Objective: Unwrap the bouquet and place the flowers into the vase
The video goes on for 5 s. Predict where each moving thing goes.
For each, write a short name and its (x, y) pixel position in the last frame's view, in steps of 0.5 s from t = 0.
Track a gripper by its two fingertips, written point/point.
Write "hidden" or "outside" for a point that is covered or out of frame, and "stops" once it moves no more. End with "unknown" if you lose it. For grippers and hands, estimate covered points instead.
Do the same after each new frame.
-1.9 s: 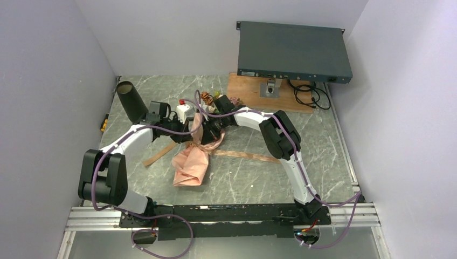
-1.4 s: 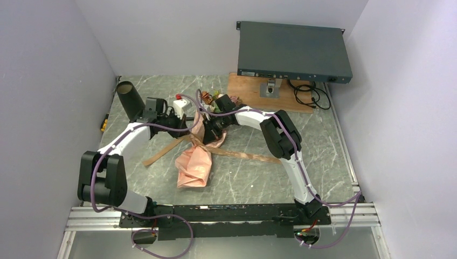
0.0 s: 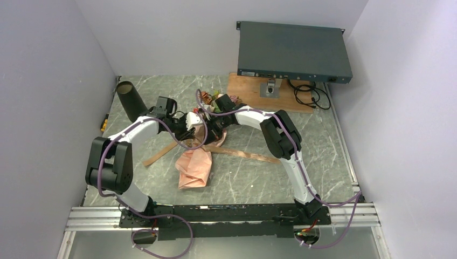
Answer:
tan ribbon: (206, 149) (205, 148) (200, 147) (200, 147) (198, 147) (193, 147) (187, 147) (179, 145) (171, 145) (165, 148) (166, 158)
robot's left gripper: (194, 133)/(195, 137) (190, 135)/(190, 135) (173, 131)/(179, 135) (187, 128)/(189, 136) (192, 137)/(192, 140) (171, 133)/(171, 133) (183, 131)/(186, 139) (189, 135)/(190, 137) (162, 128)/(162, 128) (141, 141)/(141, 141) (135, 176)/(143, 182)

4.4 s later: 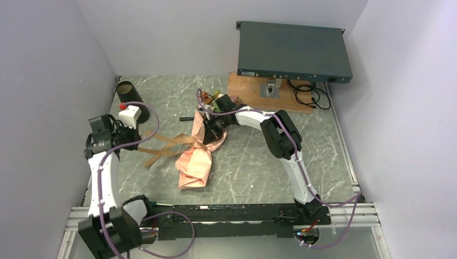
tan ribbon: (165, 147) (166, 157) (165, 161) (165, 163) (169, 159) (177, 155) (183, 150) (186, 148) (189, 144) (196, 136) (203, 127)
robot's left gripper: (142, 139)/(142, 139) (137, 175)/(140, 177) (141, 152)/(150, 160) (150, 153)/(155, 160) (160, 146)/(160, 146) (187, 94)/(187, 94) (205, 82)/(205, 82) (207, 79)/(207, 79) (193, 96)/(202, 108) (178, 108)/(187, 118) (202, 122)/(206, 133)
robot's right gripper: (205, 144)/(205, 144) (205, 144)/(205, 144) (203, 145)/(204, 144) (201, 146)/(206, 141) (205, 139)/(213, 130) (208, 127)/(216, 116) (207, 118)/(213, 108) (206, 115)/(208, 113) (204, 109)/(204, 109) (209, 90)/(209, 90) (220, 66)/(220, 66)

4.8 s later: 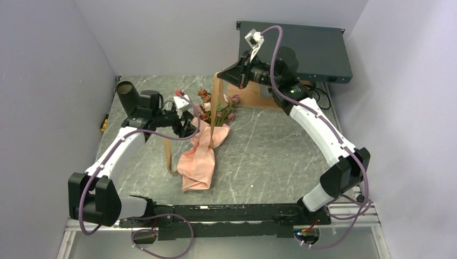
tan ribbon: (200, 131) (211, 117) (221, 109) (228, 114) (234, 110) (237, 109) (237, 103) (233, 91) (230, 88) (218, 80) (190, 67)
robot's left gripper: (194, 118)/(200, 130) (212, 127)/(214, 137) (218, 130)/(218, 130) (224, 113)/(224, 113) (235, 89)/(235, 89) (242, 86)/(242, 86) (220, 62)/(226, 75) (228, 75)/(232, 96) (228, 69)/(235, 88) (224, 75)/(224, 75) (188, 52)/(188, 52)
robot's right gripper: (217, 74)/(217, 74) (230, 48)/(230, 48) (243, 42)/(244, 42) (248, 76)/(249, 75) (238, 103)/(242, 95) (236, 97)/(236, 97) (236, 80)/(237, 80) (230, 68)/(230, 68) (225, 64)/(225, 64) (222, 65)/(224, 61) (222, 77)/(231, 63)

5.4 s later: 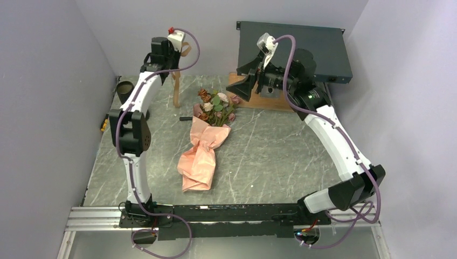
tan ribbon: (179, 70) (176, 76) (173, 82) (170, 86) stops
pink wrapping paper: (201, 154) (201, 154) (201, 154) (201, 154) (201, 154) (204, 154) (209, 154) (209, 154) (211, 153) (215, 153) (221, 156)
robot's left gripper: (177, 60)/(177, 60) (166, 74)/(175, 78) (170, 77)/(186, 81) (178, 124)/(188, 130) (191, 145)/(197, 152) (197, 141)/(197, 141) (206, 124)/(206, 124) (217, 117)/(217, 117) (231, 119)/(231, 119) (227, 115)/(232, 120) (190, 124)/(200, 127)
robot's right gripper: (227, 87)/(237, 69) (234, 104)/(246, 89) (233, 118)/(242, 105) (230, 135)/(238, 121) (230, 139)/(238, 127) (239, 132)/(247, 121) (240, 129)/(248, 117) (229, 127)/(236, 112) (220, 129)/(229, 115) (231, 131)/(231, 131) (243, 140)/(243, 139)

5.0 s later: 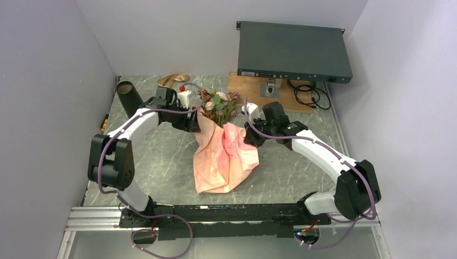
pink wrapping paper: (222, 156) (225, 156) (228, 150) (230, 147) (231, 146) (232, 146) (233, 145) (233, 146) (233, 147) (232, 146) (228, 144)
robot's left gripper: (190, 127)/(200, 131) (200, 139)/(200, 139) (201, 130)/(201, 130) (201, 130)/(201, 130) (202, 130)/(202, 130) (202, 130)/(202, 130) (201, 128)/(201, 128) (195, 110)/(204, 114) (216, 121)/(224, 127) (219, 126)/(221, 127) (199, 115)/(199, 115)
robot's right gripper: (244, 141)/(244, 140) (257, 150)/(257, 150) (270, 146)/(270, 146) (273, 154)/(282, 146) (255, 135)/(267, 121) (248, 143)/(253, 135) (260, 149)/(265, 141) (262, 148)/(268, 140) (252, 135)/(258, 128) (250, 138)/(254, 134) (251, 140)/(255, 136)

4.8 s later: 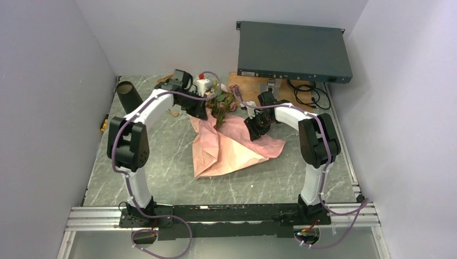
pink wrapping paper: (231, 145) (223, 143) (216, 142) (215, 141) (214, 141) stops
robot's left gripper: (208, 119)/(208, 119) (174, 119)/(174, 119) (146, 149)/(146, 149) (150, 145)/(150, 145) (146, 139)/(152, 142) (142, 137)/(159, 142) (147, 135)/(161, 138) (143, 141)/(155, 138) (147, 142)/(158, 138) (143, 148)/(152, 140) (150, 142)/(157, 134)

